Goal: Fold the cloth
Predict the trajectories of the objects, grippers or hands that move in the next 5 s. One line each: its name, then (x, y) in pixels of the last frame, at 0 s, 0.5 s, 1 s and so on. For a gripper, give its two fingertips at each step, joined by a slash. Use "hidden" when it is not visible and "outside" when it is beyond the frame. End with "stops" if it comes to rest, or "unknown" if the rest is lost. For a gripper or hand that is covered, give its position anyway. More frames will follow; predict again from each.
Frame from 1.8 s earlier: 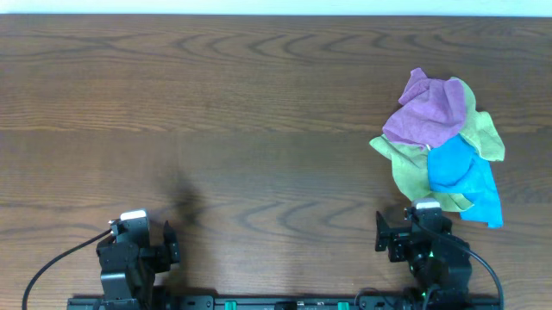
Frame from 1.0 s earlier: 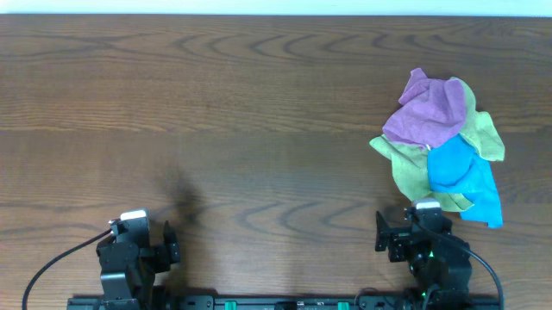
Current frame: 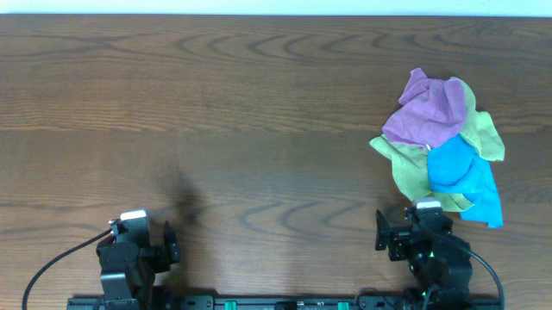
purple cloth: (429, 114) (429, 114) (429, 114) (429, 114) (429, 114) (427, 115) (409, 110) (391, 105) (345, 124) (280, 158) (294, 145)
robot's right gripper: (378, 213)/(422, 208) (405, 176)/(456, 178) (430, 113)/(483, 122) (426, 105)/(471, 118) (422, 111)/(462, 127) (433, 125)/(444, 130) (450, 101)/(450, 101) (403, 91)/(403, 91) (333, 110)/(333, 110) (267, 148)/(267, 148) (317, 97)/(353, 86)

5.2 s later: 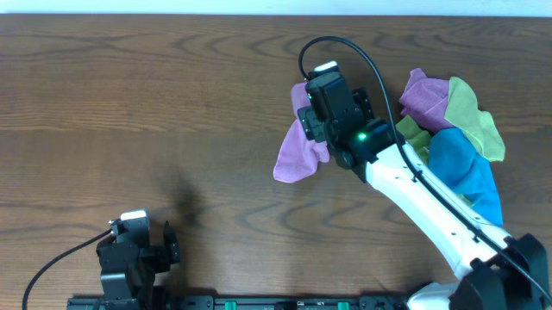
purple cloth: (307, 134) (307, 131) (310, 128) (311, 127) (312, 127) (312, 127) (281, 142) (236, 151) (231, 150) (254, 142) (277, 135)
robot's right gripper: (311, 111)/(351, 97) (262, 151)/(289, 127) (274, 169)/(301, 151) (275, 178)/(299, 162) (280, 178)/(299, 165) (284, 175)/(288, 172) (238, 173)/(238, 173) (205, 166)/(205, 166) (165, 130)/(165, 130) (259, 97)/(259, 97) (333, 120)/(358, 117)

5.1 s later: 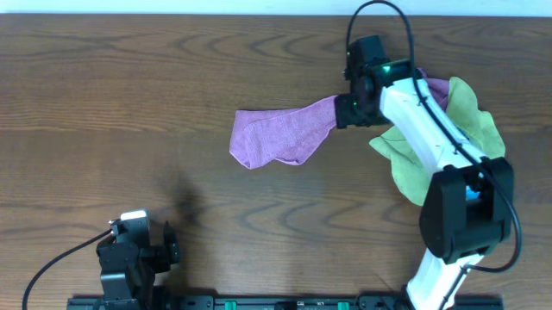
purple cloth: (281, 133) (281, 133) (281, 133) (281, 133) (281, 133) (278, 139) (268, 166) (263, 191) stops
robot's right gripper: (341, 120)/(367, 118) (301, 150)/(318, 137) (287, 170)/(299, 153) (288, 173)/(299, 158) (287, 169)/(296, 157) (285, 169)/(286, 168) (252, 204)/(252, 204) (218, 209)/(225, 189) (235, 164)/(244, 149) (238, 178)/(245, 162) (237, 184)/(242, 171)

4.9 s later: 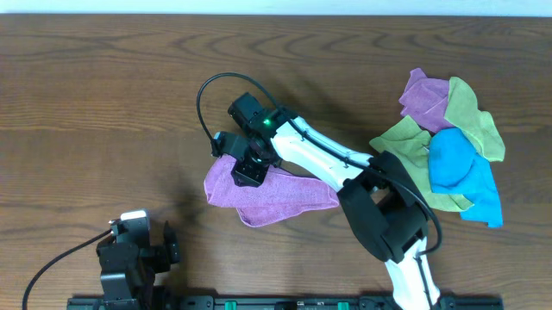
purple cloth: (265, 191) (264, 189) (264, 189) (264, 189) (264, 189) (264, 189) (264, 189) (263, 188) (266, 179) (289, 152) (305, 140)
robot's right gripper: (238, 185)/(244, 172) (234, 181)/(240, 166) (226, 168)/(232, 153) (227, 169)/(233, 154) (231, 174)/(236, 162) (232, 170)/(232, 170) (230, 179)/(236, 165) (231, 180)/(233, 175) (233, 144)/(233, 144) (306, 96)/(306, 96) (331, 93)/(357, 84)

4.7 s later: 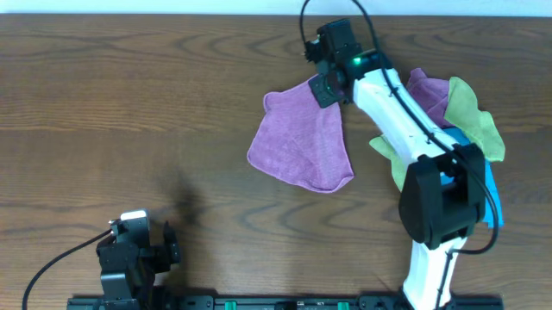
purple cloth: (304, 138) (305, 141) (306, 143) (306, 143) (306, 143) (305, 142) (294, 135) (279, 127) stops
robot's left gripper: (122, 230)/(166, 225) (122, 230)/(166, 225) (122, 230)/(166, 224) (122, 230)/(166, 225) (122, 230)/(166, 224) (122, 230)/(166, 225) (121, 230)/(166, 224) (122, 230)/(166, 225) (121, 231)/(166, 225) (134, 224)/(178, 222) (173, 208)/(208, 206)
robot's right gripper: (327, 88)/(327, 88) (329, 89)/(354, 80) (261, 108)/(277, 98) (261, 108)/(274, 101) (262, 109)/(273, 104) (267, 108)/(270, 107) (260, 76)/(260, 76) (240, 66)/(264, 54) (303, 95)/(342, 89) (311, 131)/(348, 127) (323, 172)/(359, 171)

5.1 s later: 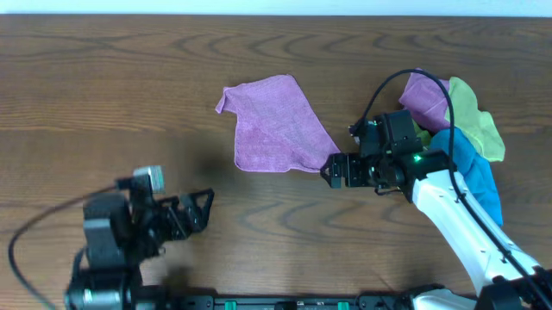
purple cloth: (277, 127) (277, 127) (277, 127) (277, 127) (277, 126) (277, 128) (272, 133) (272, 133) (279, 116) (273, 87) (269, 92)
robot's left gripper: (178, 199)/(211, 195) (204, 181)/(225, 158) (226, 170)/(245, 147) (232, 172)/(254, 149) (248, 163)/(250, 162) (244, 164)/(245, 164) (240, 178)/(240, 177) (240, 178)/(240, 178) (233, 149)/(233, 149) (216, 53)/(216, 52) (202, 34)/(203, 34)
robot's right gripper: (322, 172)/(358, 172) (317, 165)/(351, 166) (317, 163)/(351, 165) (317, 163)/(351, 165) (315, 164)/(349, 165) (323, 161)/(349, 164) (321, 159)/(343, 165) (324, 156)/(341, 161) (333, 134)/(333, 134) (335, 59)/(335, 59) (329, 26)/(329, 26)

